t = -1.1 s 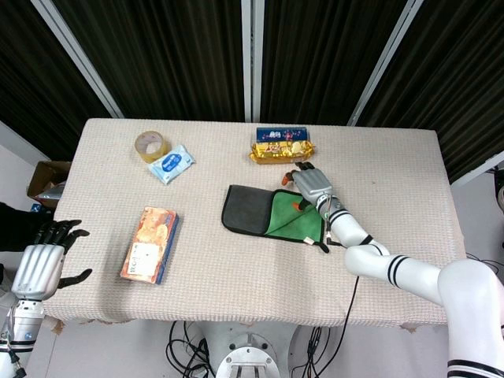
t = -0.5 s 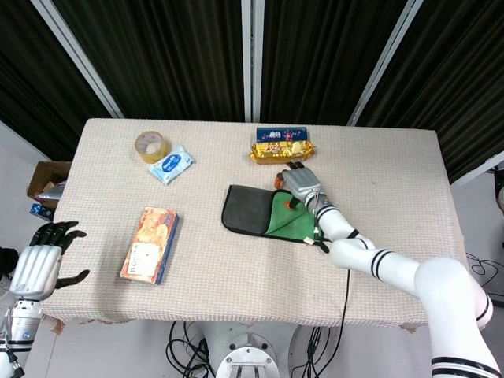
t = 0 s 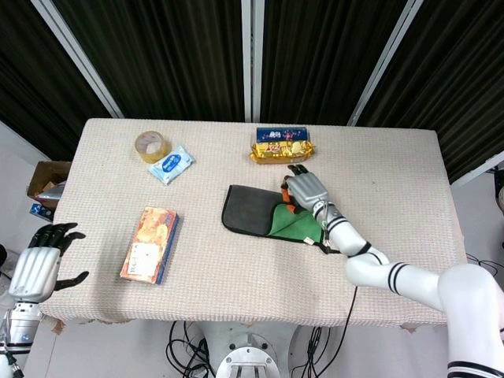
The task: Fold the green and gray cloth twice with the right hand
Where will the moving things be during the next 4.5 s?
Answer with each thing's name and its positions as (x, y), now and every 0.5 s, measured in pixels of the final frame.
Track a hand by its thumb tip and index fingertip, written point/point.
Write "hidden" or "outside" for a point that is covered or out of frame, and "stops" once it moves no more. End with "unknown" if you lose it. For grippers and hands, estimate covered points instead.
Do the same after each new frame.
green and gray cloth: (273, 214) (272, 215) (273, 215) (273, 216) (272, 214) (299, 219) (287, 221) (281, 220) stops
left robot hand: (87, 273)/(85, 236) (94, 273)/(92, 236) (97, 272)/(95, 236) (96, 272)/(94, 236) (95, 274)/(93, 237) (99, 272)/(98, 235) (100, 271)/(99, 234) (96, 272)/(94, 236) (91, 269)/(88, 232) (86, 261)/(82, 225)
right robot hand: (290, 209)/(286, 200) (320, 239)/(313, 231) (337, 237)/(311, 202) (327, 233)/(310, 214) (318, 232)/(306, 218) (347, 229)/(335, 217) (303, 221)/(293, 212) (263, 214)/(249, 200) (289, 214)/(270, 185) (339, 213)/(322, 173)

